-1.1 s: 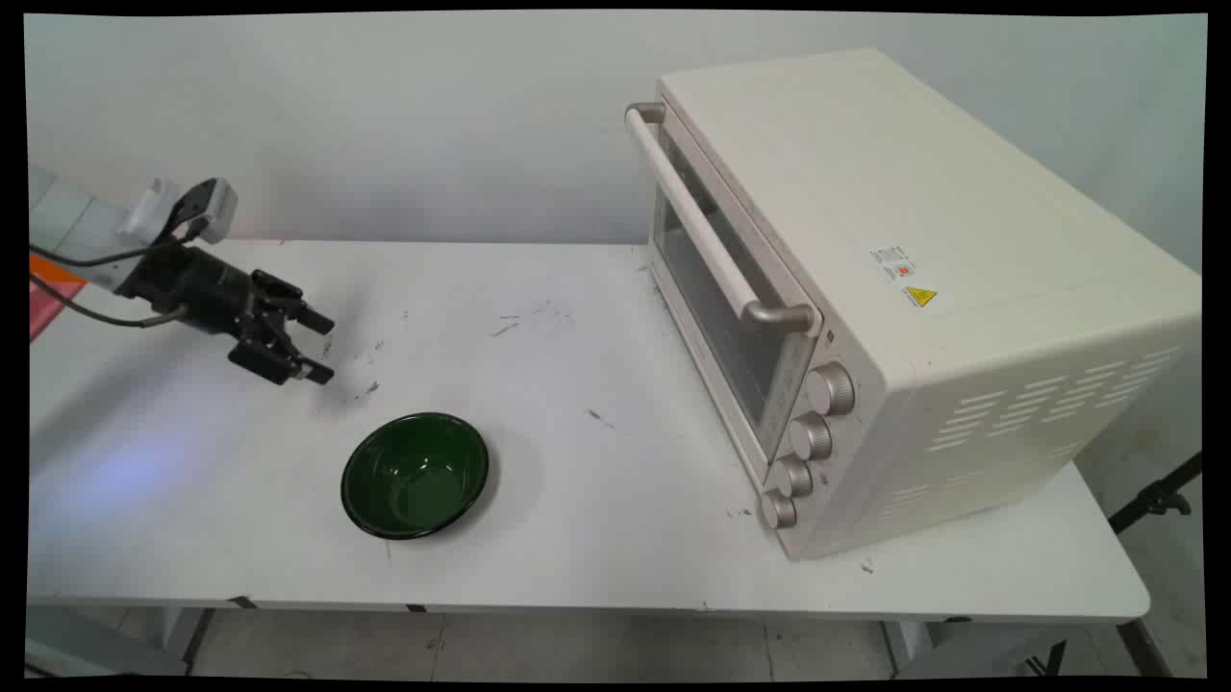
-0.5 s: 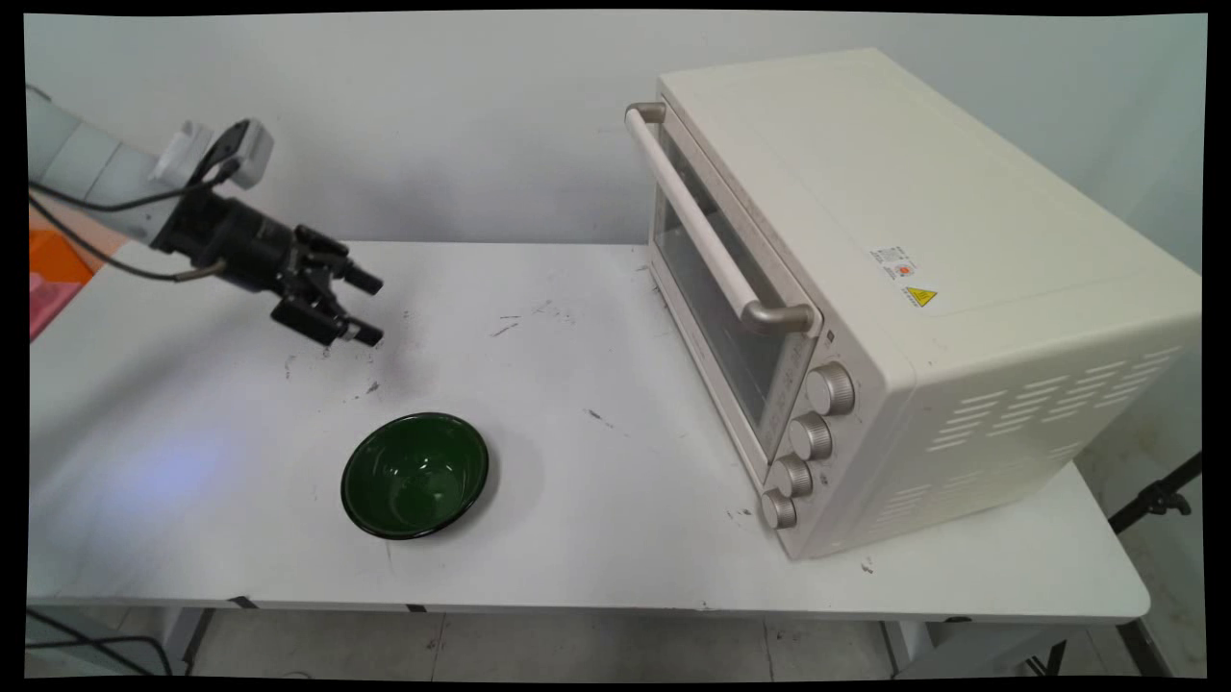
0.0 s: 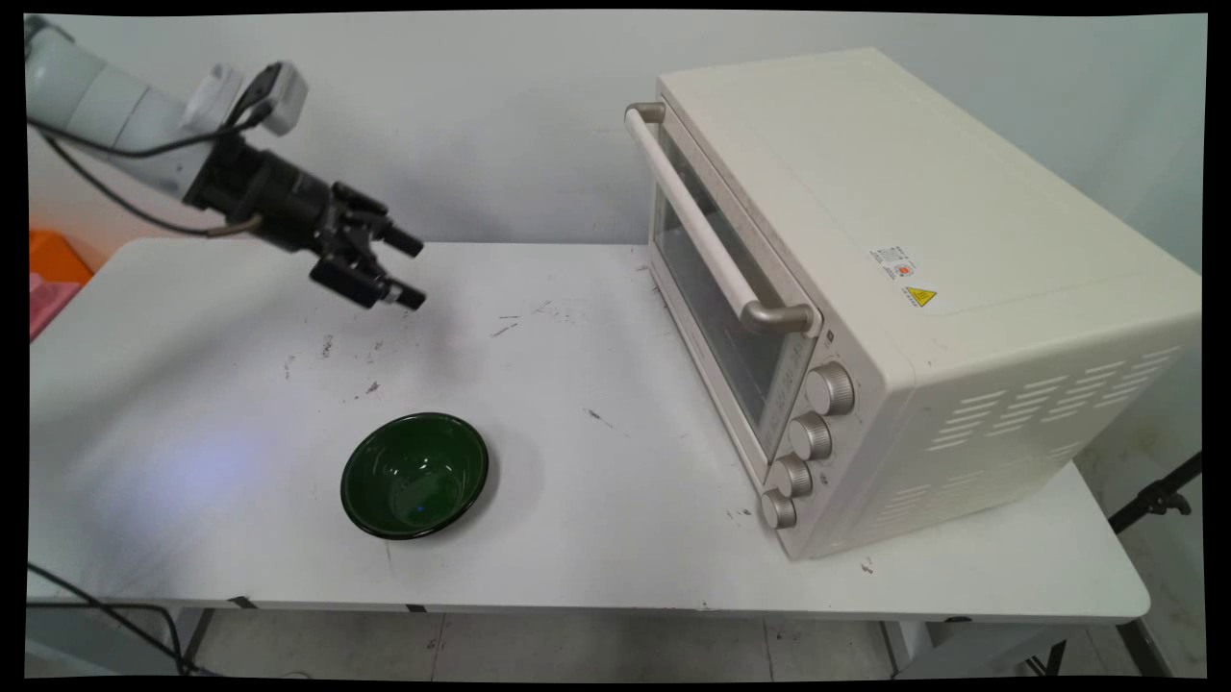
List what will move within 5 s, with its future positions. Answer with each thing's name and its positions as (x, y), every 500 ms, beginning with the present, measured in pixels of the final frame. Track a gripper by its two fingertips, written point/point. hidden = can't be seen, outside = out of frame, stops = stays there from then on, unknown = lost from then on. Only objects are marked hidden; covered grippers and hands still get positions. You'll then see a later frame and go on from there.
cream oven door with glass window and handle: (714, 283) (714, 283) (714, 283) (714, 283) (714, 283) (714, 283) (712, 283) (707, 287) (687, 294) (668, 301) (648, 313)
black robot gripper: (421, 302)/(419, 250) (481, 250)/(476, 196) (566, 191)/(551, 138) (637, 162)/(620, 115) (680, 151)/(671, 132) (697, 157)/(688, 144) (698, 172)/(691, 159) (690, 184)/(684, 172) (655, 203)/(650, 192) (621, 223)/(615, 211) (589, 249)/(584, 237)

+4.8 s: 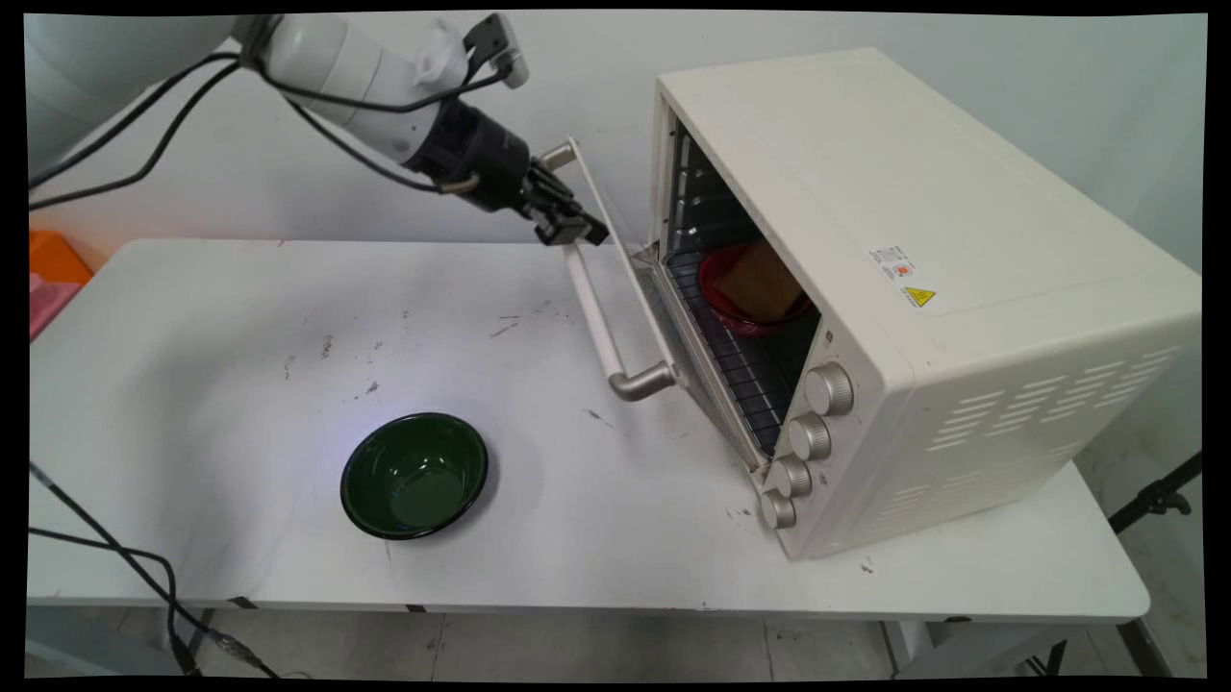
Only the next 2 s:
cream oven door with glass window and handle: (656, 308) (637, 320) (620, 336) (609, 349) (604, 356)
black robot gripper: (602, 238)/(596, 227) (569, 266)/(565, 253) (538, 293)/(534, 279) (517, 314)/(513, 298) (508, 323)/(504, 308)

